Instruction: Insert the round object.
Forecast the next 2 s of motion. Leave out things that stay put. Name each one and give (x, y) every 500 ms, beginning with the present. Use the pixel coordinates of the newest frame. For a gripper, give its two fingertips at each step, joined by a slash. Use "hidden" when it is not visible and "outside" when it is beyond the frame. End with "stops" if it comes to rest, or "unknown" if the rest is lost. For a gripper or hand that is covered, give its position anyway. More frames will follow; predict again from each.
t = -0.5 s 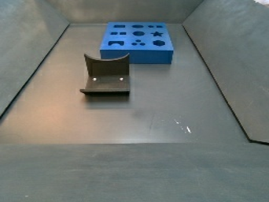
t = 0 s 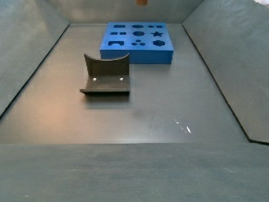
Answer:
brown cylinder peg: (142, 2) (140, 10) (139, 17) (139, 23) (138, 28)
robot gripper: outside (133, 2)/(148, 2) (132, 11)/(146, 11) (131, 18)/(146, 18) (131, 23)/(145, 23)

